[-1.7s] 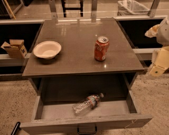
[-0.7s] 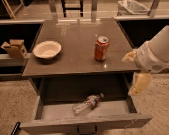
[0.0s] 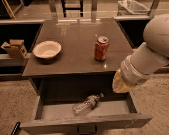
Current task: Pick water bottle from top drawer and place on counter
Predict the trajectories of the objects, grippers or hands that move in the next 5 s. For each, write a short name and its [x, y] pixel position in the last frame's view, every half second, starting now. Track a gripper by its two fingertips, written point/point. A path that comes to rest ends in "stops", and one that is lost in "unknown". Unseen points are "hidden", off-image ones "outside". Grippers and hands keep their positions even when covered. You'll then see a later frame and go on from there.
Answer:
robot gripper with yellow fingers: [113, 89]/[114, 91] [108, 92]/[109, 95] [101, 95]/[103, 98] [93, 97]/[95, 100] [84, 95]/[95, 106] [75, 91]/[98, 114] [73, 92]/[96, 115] [75, 95]/[94, 113] [76, 97]/[94, 113] [78, 99]/[93, 114] [81, 101]/[92, 114]

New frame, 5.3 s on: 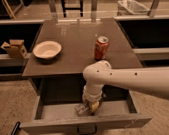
clear plastic water bottle: [90, 104] [98, 96] [104, 90] [109, 85] [118, 78] [121, 66] [122, 61] [121, 59] [118, 54] [113, 50] [108, 51]
red Coca-Cola can: [102, 49] [102, 49] [102, 49] [102, 49] [102, 49] [102, 49] [102, 49] [102, 49] [102, 49] [100, 48] [97, 46]
robot gripper with yellow fingers: [84, 102]/[92, 113] [92, 91]/[98, 103] [98, 85]/[104, 97] [103, 81]/[109, 93] [112, 74]/[119, 86] [115, 61]/[122, 74] [116, 57]/[123, 70] [115, 54]/[123, 67] [111, 51]/[121, 61] [106, 49]/[118, 57] [102, 50]/[113, 57]

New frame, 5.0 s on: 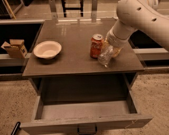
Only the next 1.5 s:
red Coca-Cola can: [97, 46] [92, 45] [88, 45] [86, 45]
robot gripper with yellow fingers: [102, 50]/[113, 57] [97, 49]/[113, 59] [95, 43]/[120, 60] [94, 40]/[124, 60]

